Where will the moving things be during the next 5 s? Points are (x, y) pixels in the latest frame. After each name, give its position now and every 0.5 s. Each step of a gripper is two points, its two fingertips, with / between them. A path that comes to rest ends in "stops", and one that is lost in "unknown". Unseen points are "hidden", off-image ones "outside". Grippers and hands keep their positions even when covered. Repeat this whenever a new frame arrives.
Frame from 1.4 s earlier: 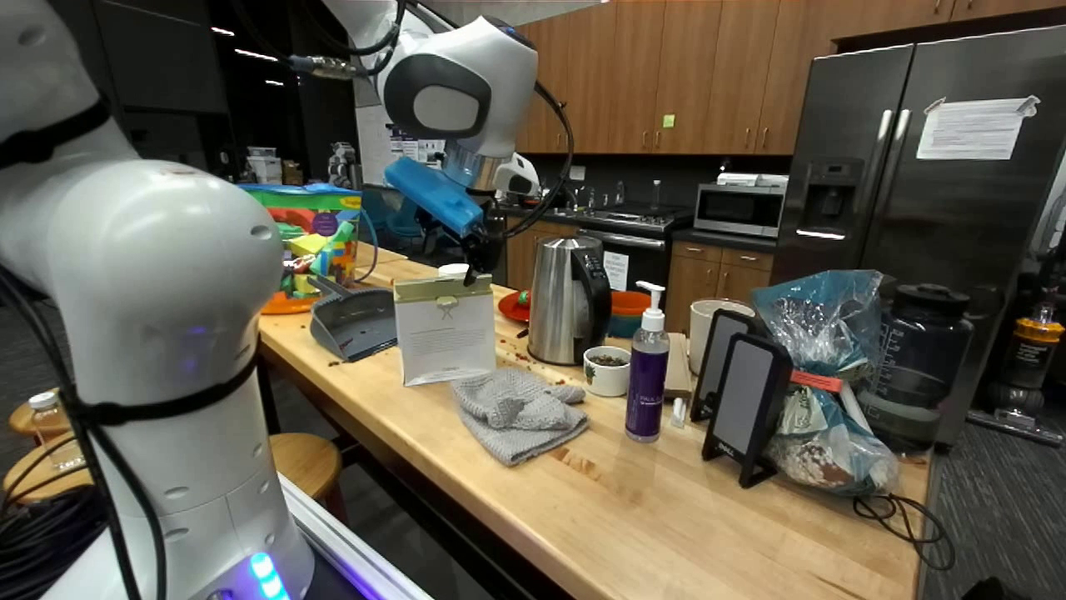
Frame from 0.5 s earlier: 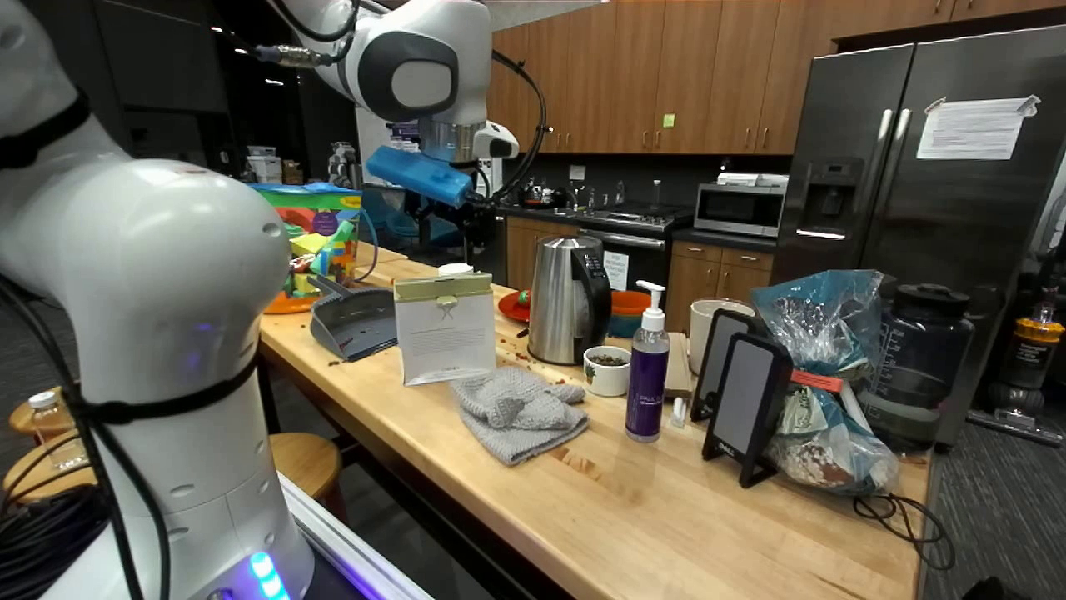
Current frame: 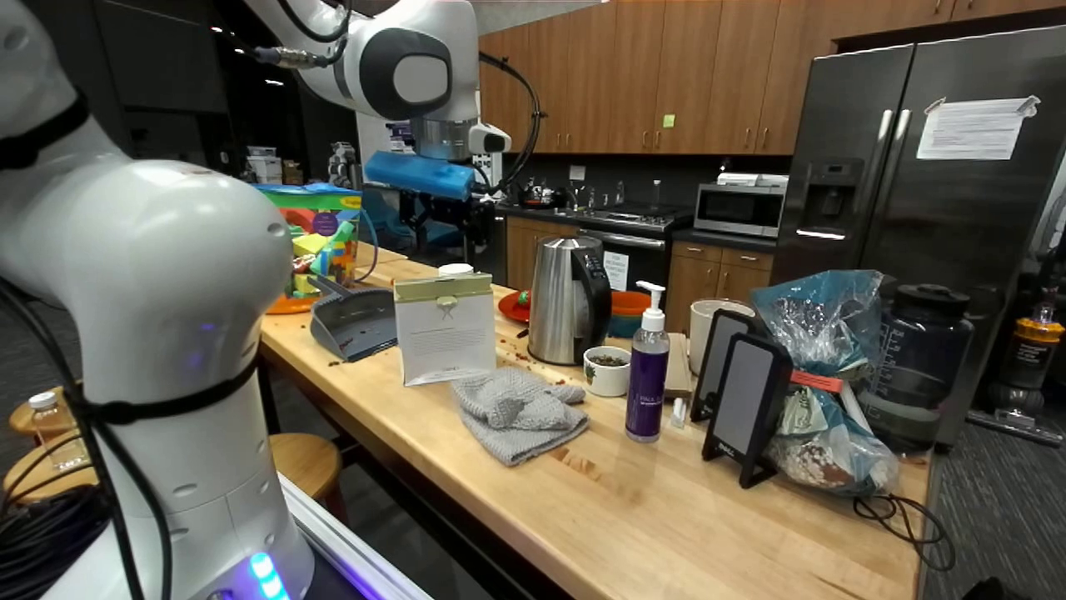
gripper: (473, 265)/(425, 253) (471, 270)/(419, 263) (462, 273)/(407, 267) (459, 274)/(403, 267) (471, 264)/(417, 258) (476, 256)/(423, 253) (481, 248)/(427, 250) (479, 250)/(426, 254) (465, 255)/(411, 260) (461, 262)/(407, 267) (464, 267)/(411, 272)

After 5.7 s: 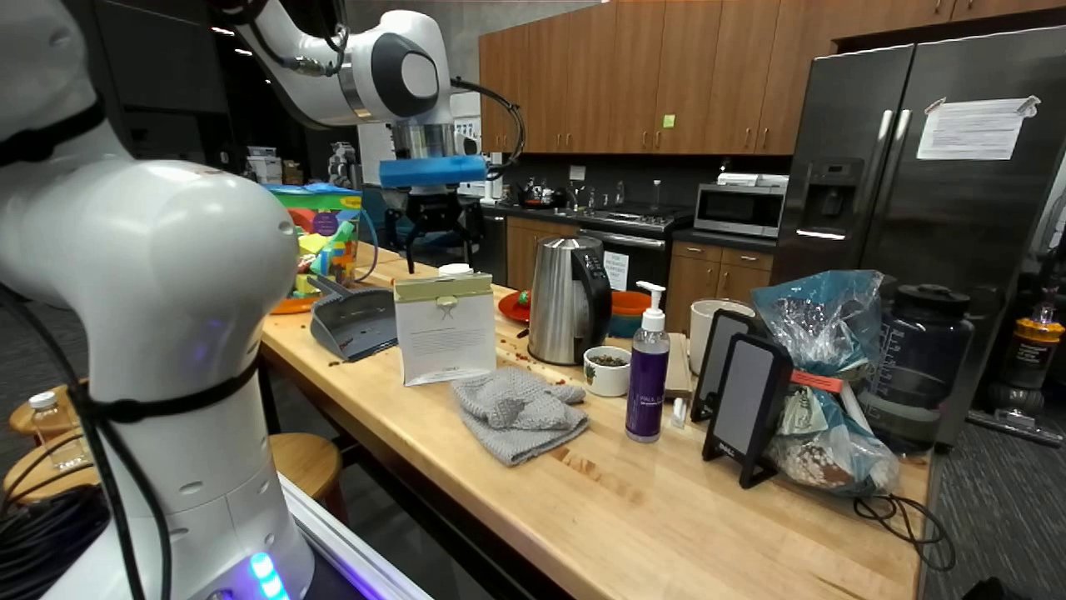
gripper: (469, 268)/(416, 274) (474, 272)/(421, 277) (477, 275)/(425, 279) (479, 280)/(427, 284) (481, 284)/(429, 288) (482, 286)/(430, 289) (484, 289)/(432, 292) (483, 282)/(432, 285) (480, 249)/(429, 257) (492, 227)/(439, 238) (505, 231)/(452, 241)

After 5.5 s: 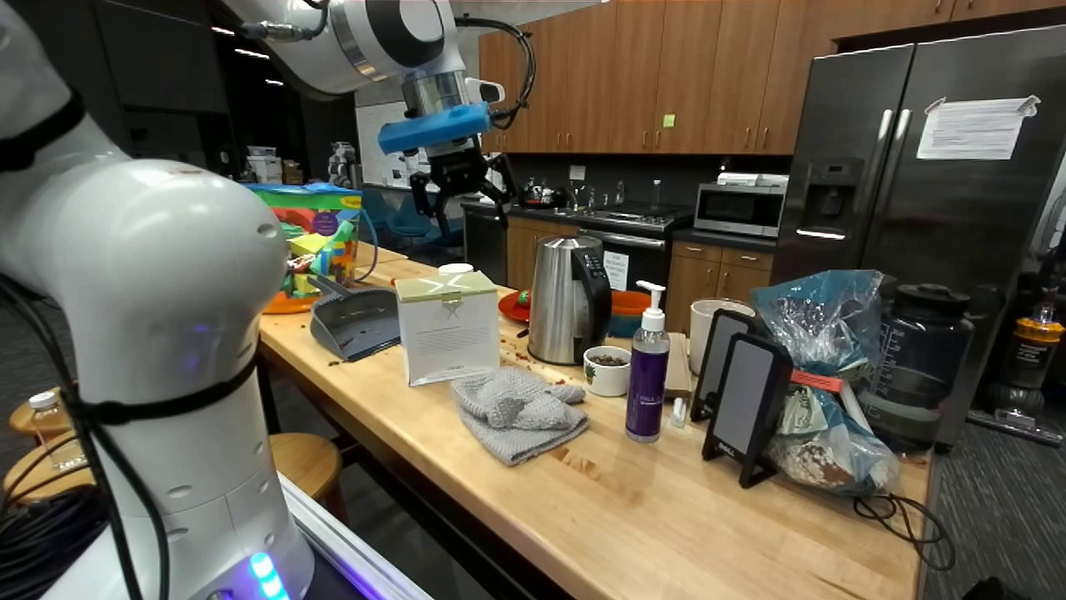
gripper: (505, 231)/(451, 241) (502, 239)/(444, 248) (504, 259)/(444, 261) (488, 302)/(433, 290) (479, 315)/(429, 300) (475, 311)/(427, 298) (476, 306)/(428, 295) (472, 301)/(423, 293) (451, 277)/(401, 278) (434, 263)/(384, 271) (431, 269)/(383, 282)

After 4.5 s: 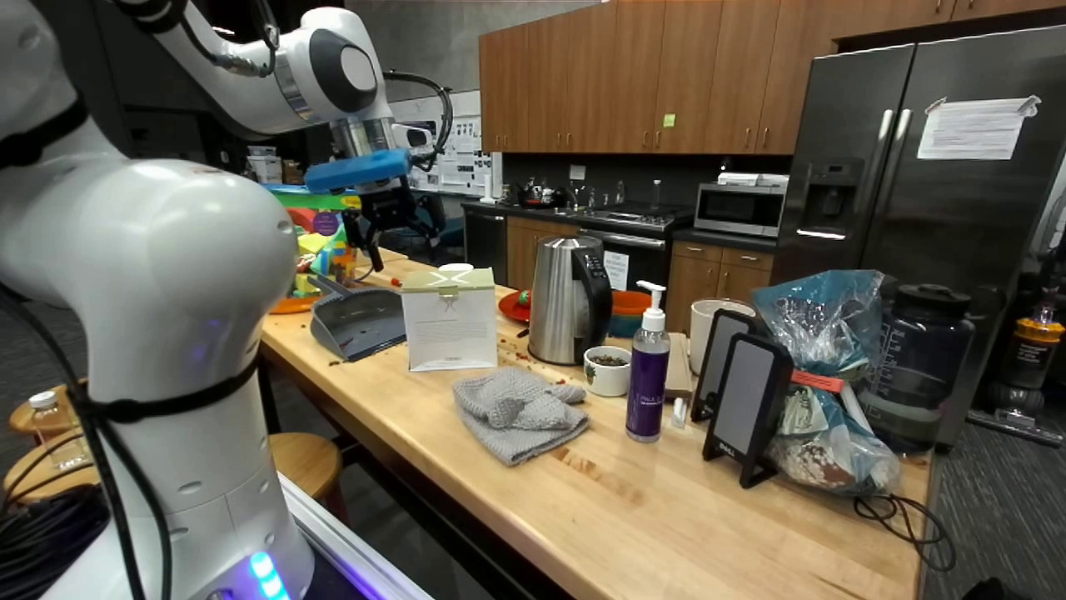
gripper: (434, 263)/(384, 272) (431, 269)/(382, 283) (428, 270)/(382, 288) (436, 266)/(393, 288) (440, 263)/(399, 287) (442, 261)/(402, 287) (445, 257)/(407, 286) (449, 251)/(413, 281) (451, 244)/(417, 277) (450, 238)/(418, 273) (449, 230)/(418, 266)

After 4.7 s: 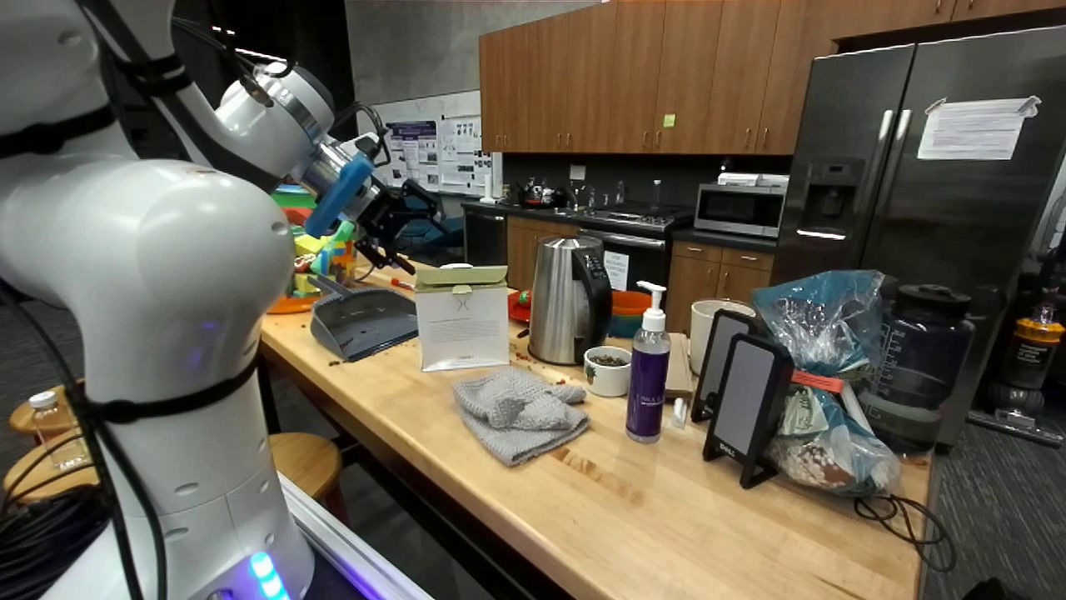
gripper: (450, 235)/(418, 270) (449, 228)/(418, 264) (448, 224)/(418, 261) (448, 215)/(421, 254) (446, 199)/(421, 240) (436, 180)/(412, 221) (438, 169)/(410, 205) (442, 203)/(405, 231) (428, 228)/(384, 249) (422, 244)/(375, 263) (426, 254)/(379, 273)

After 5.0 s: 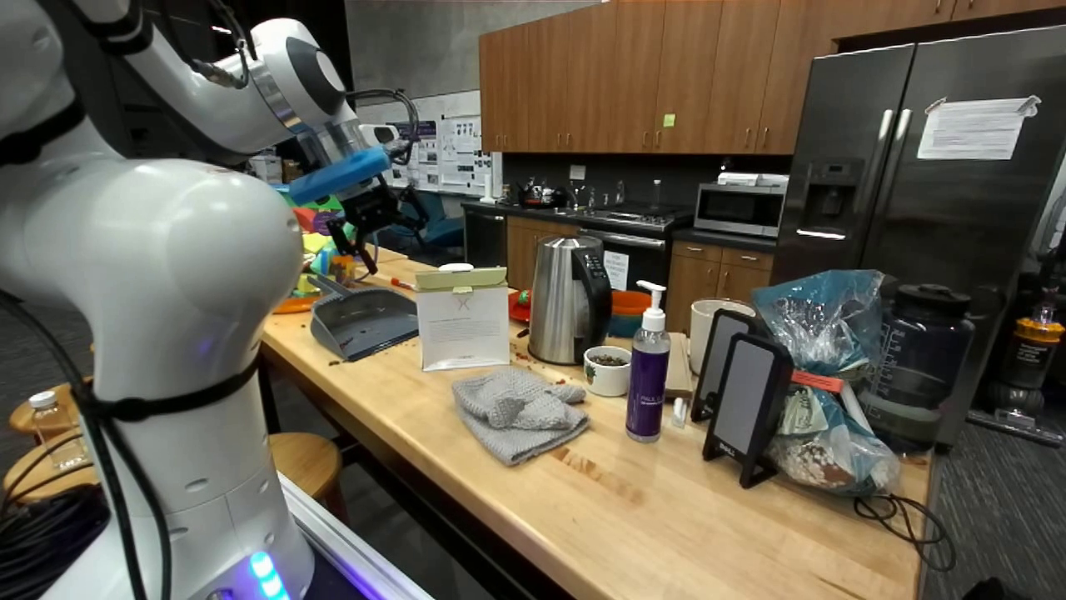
gripper: (426, 254)/(379, 273) (440, 265)/(393, 287) (446, 262)/(402, 287) (448, 253)/(407, 281) (454, 251)/(416, 280) (461, 249)/(424, 280) (463, 244)/(428, 276) (462, 229)/(429, 261) (455, 210)/(423, 243) (453, 185)/(423, 220) (461, 181)/(425, 207)

